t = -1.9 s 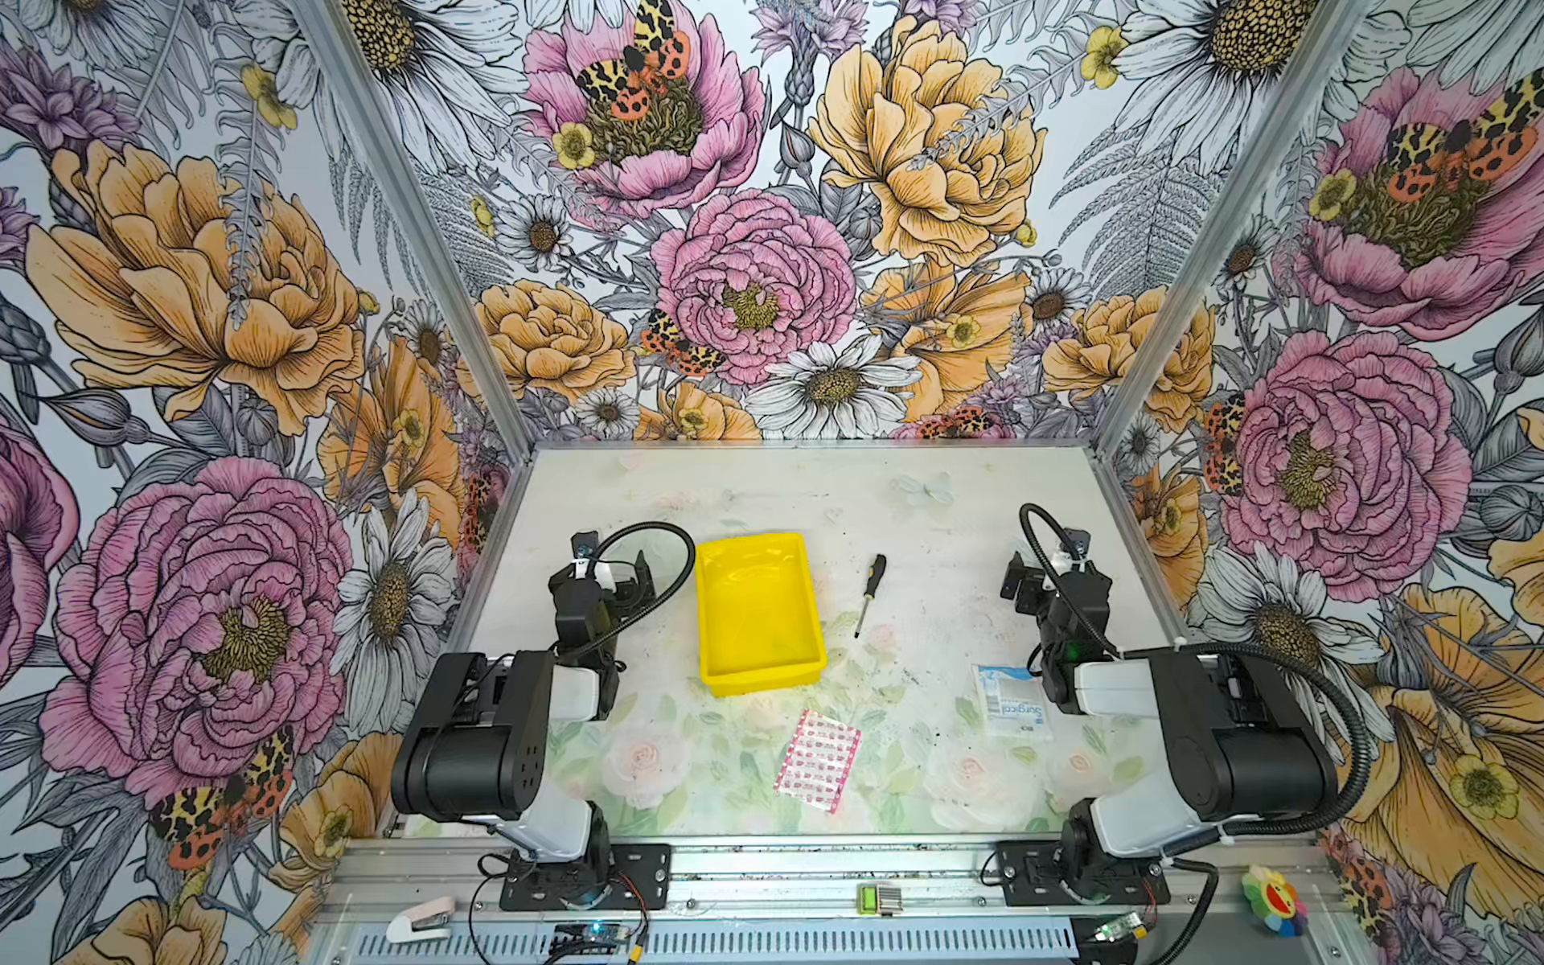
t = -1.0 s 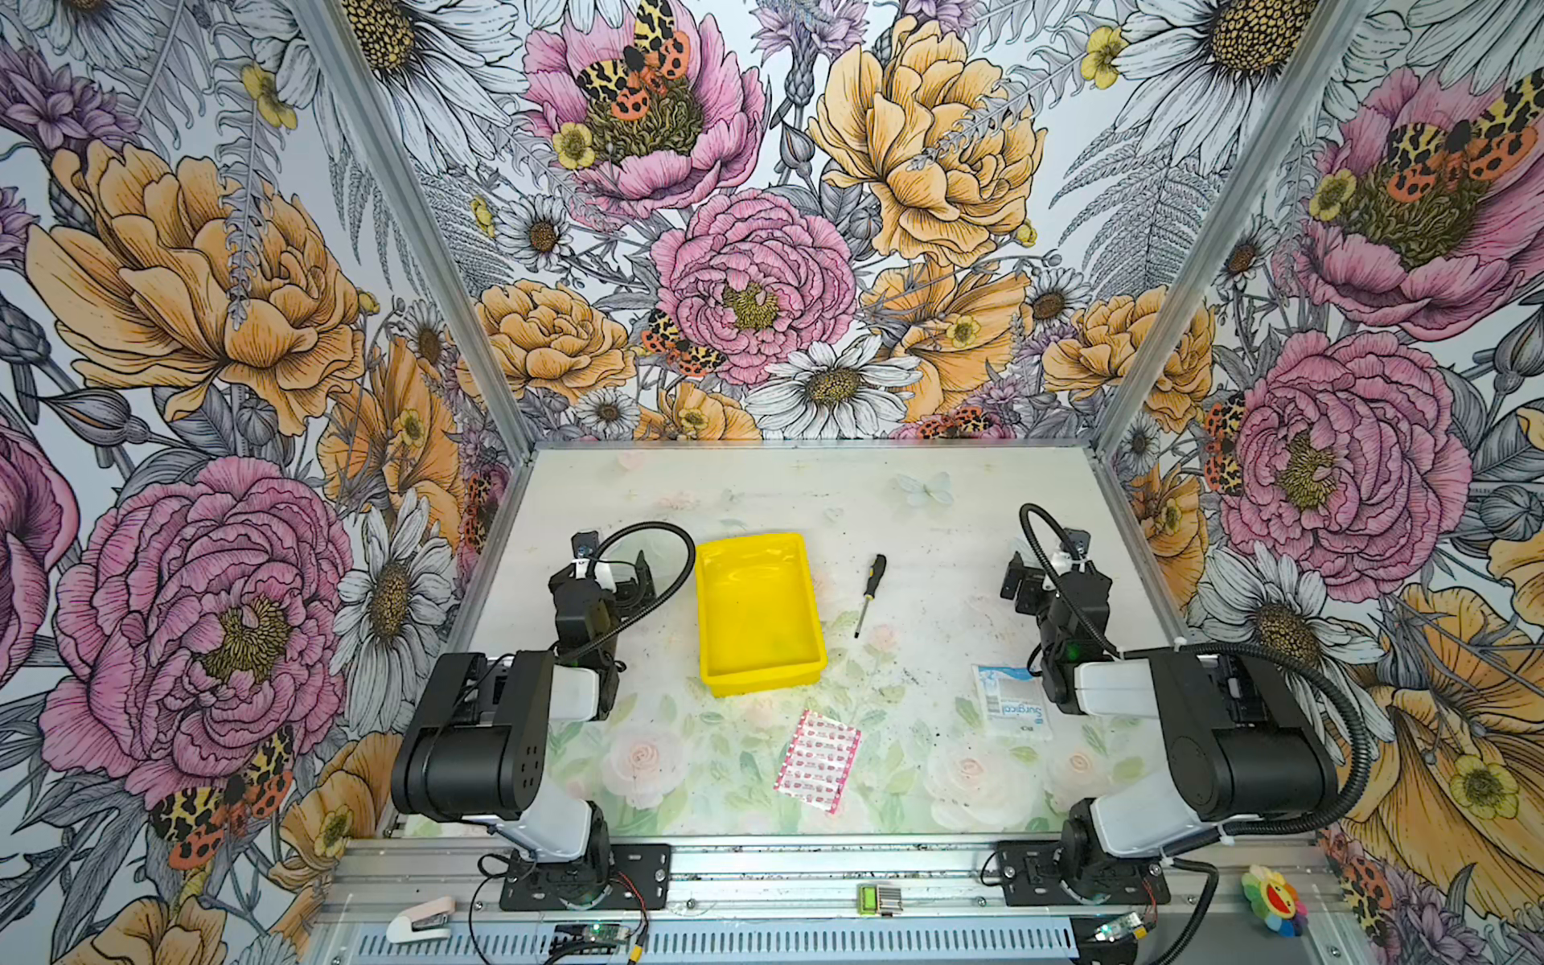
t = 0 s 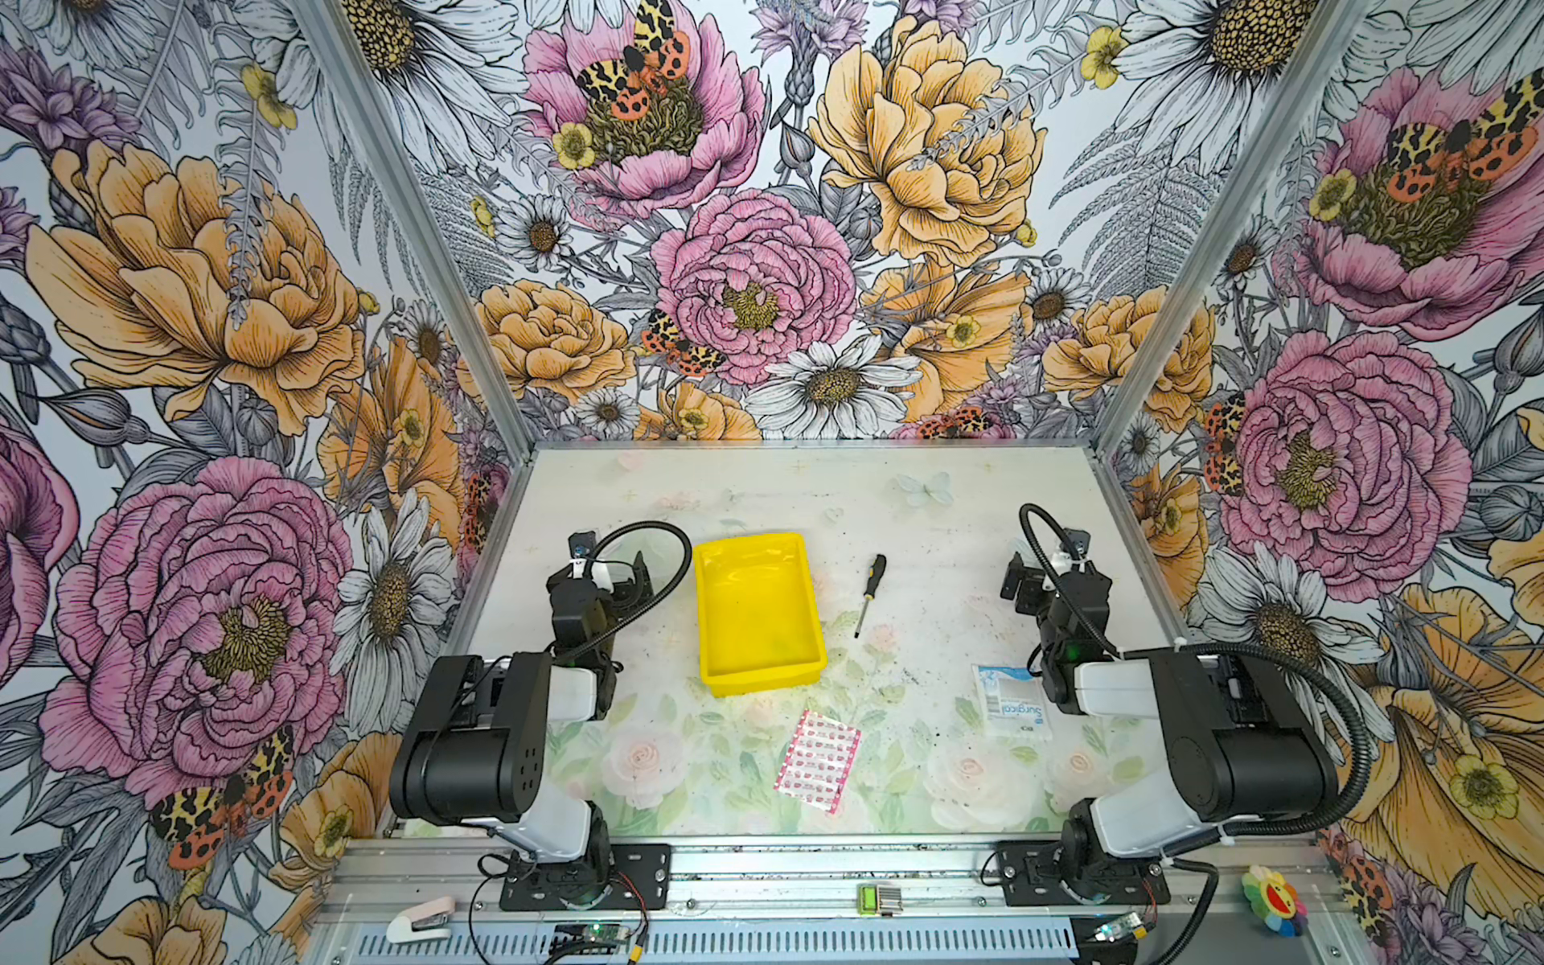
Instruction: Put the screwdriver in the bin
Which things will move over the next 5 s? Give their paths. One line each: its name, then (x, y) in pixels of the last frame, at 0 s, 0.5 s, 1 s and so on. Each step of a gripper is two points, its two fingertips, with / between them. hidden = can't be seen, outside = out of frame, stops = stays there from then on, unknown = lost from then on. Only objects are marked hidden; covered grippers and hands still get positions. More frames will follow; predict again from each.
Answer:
black-handled screwdriver: (871, 591) (871, 591) (871, 591) (871, 591) (871, 591) (871, 591) (871, 591) (873, 594) (873, 596) (850, 569) (806, 547)
robot's left gripper: (579, 562)/(640, 555) (563, 551)/(625, 540) (560, 552)/(621, 534) (600, 546)/(657, 531) (699, 543)/(752, 547) (762, 568)/(813, 589) (770, 571)/(822, 596) (763, 574)/(815, 597) (750, 578)/(804, 600) (720, 568)/(776, 584) (673, 577)/(730, 576)
robot's right gripper: (1018, 556)/(1080, 567) (1028, 541)/(1094, 553) (1037, 504)/(1099, 531) (965, 505)/(1018, 531) (906, 531)/(955, 555) (873, 547)/(914, 564) (861, 557)/(893, 568) (865, 570)/(884, 575) (869, 571)/(882, 574) (843, 542)/(856, 543) (800, 510)/(814, 511)

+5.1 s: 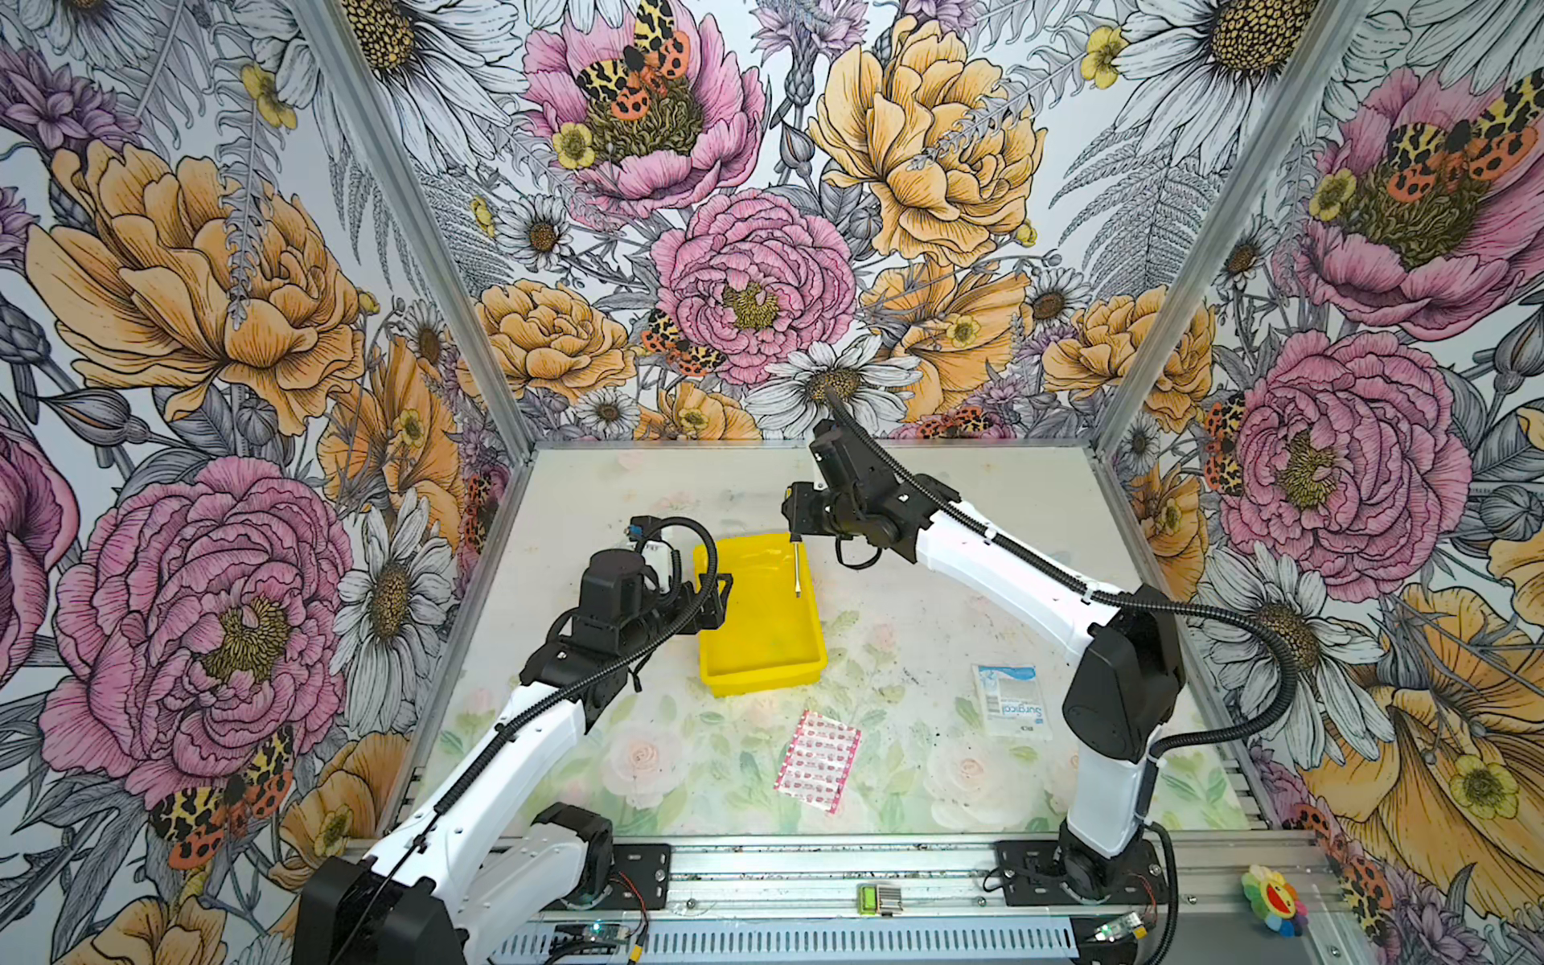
black-handled screwdriver: (796, 543) (753, 581) (750, 603) (755, 620) stops
robot's left gripper: (673, 581)/(729, 579) (662, 586)/(720, 583) (658, 584)/(716, 580) (659, 584)/(717, 581) (668, 587)/(728, 588) (667, 589)/(729, 590) (666, 588)/(727, 589) (665, 588)/(726, 589) (664, 590)/(726, 591) (647, 584)/(709, 582) (629, 598)/(692, 592)
robot's right gripper: (787, 506)/(801, 507) (743, 549)/(756, 550) (739, 571)/(752, 573) (745, 591)/(758, 592) (747, 599)/(760, 600) (748, 600)/(761, 601) (749, 599)/(762, 600) (745, 602)/(758, 603) (743, 604)/(757, 605) (742, 601)/(763, 602) (739, 570)/(772, 563)

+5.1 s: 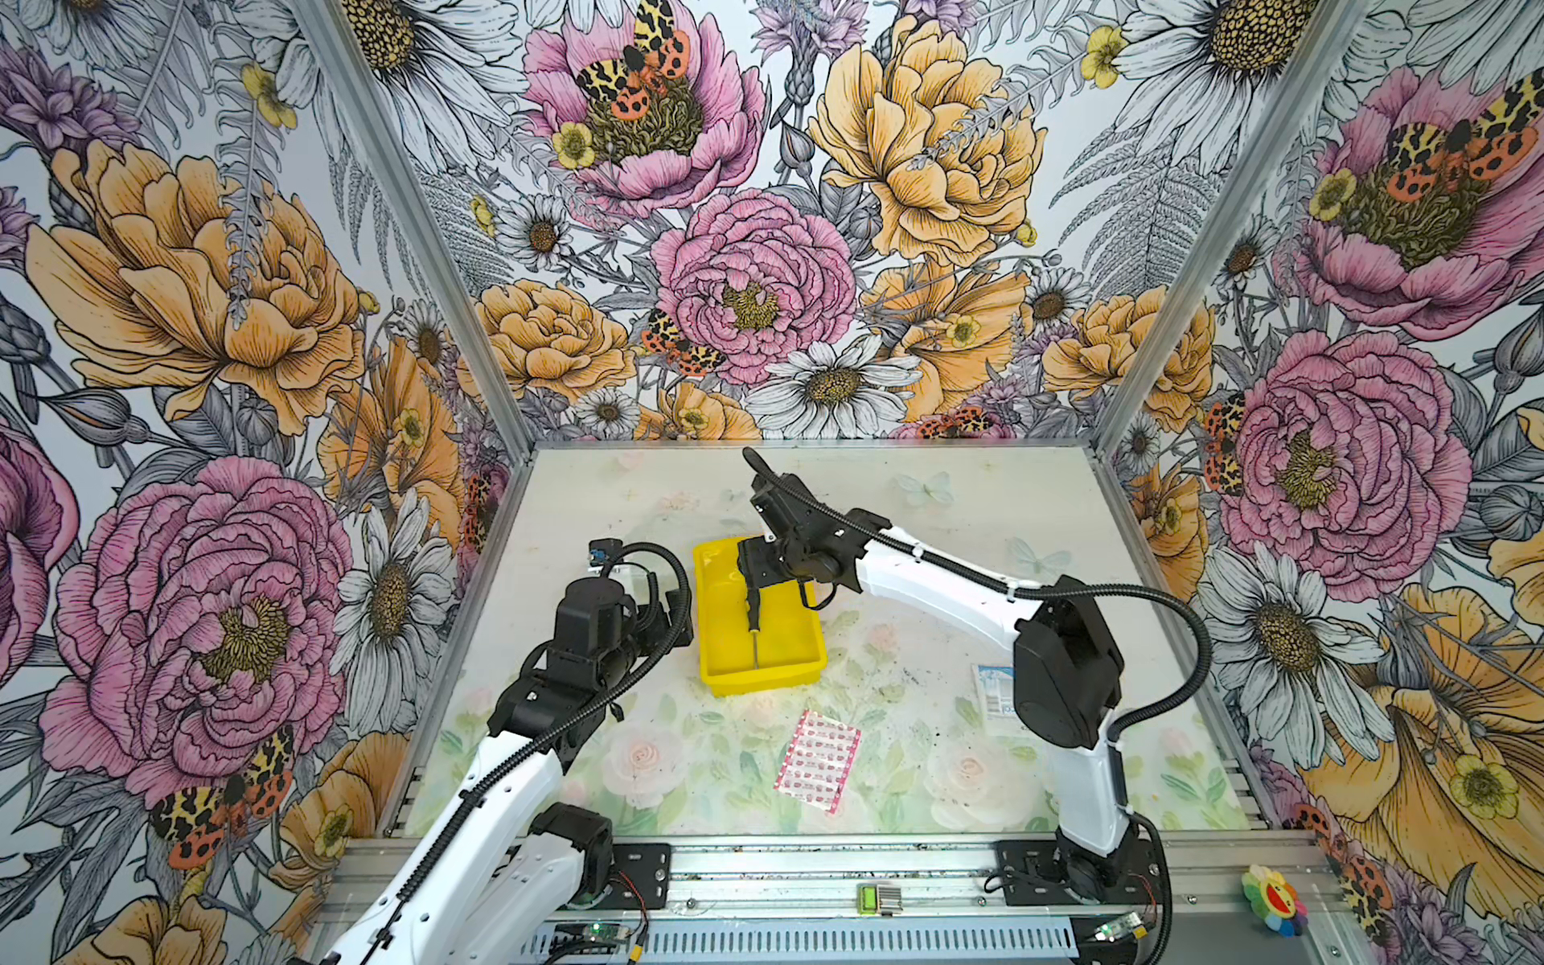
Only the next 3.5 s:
robot's left gripper: (623, 601)/(687, 593) (585, 602)/(652, 589) (566, 590)/(630, 580) (583, 579)/(645, 574) (583, 557)/(643, 554) stops
robot's right gripper: (742, 562)/(779, 553) (856, 524)/(921, 510) (1033, 540)/(1107, 557) (1065, 596)/(1134, 622) (1054, 576)/(1120, 599) (1048, 560)/(1111, 583) (1027, 558)/(1090, 573) (1020, 561)/(1083, 573)

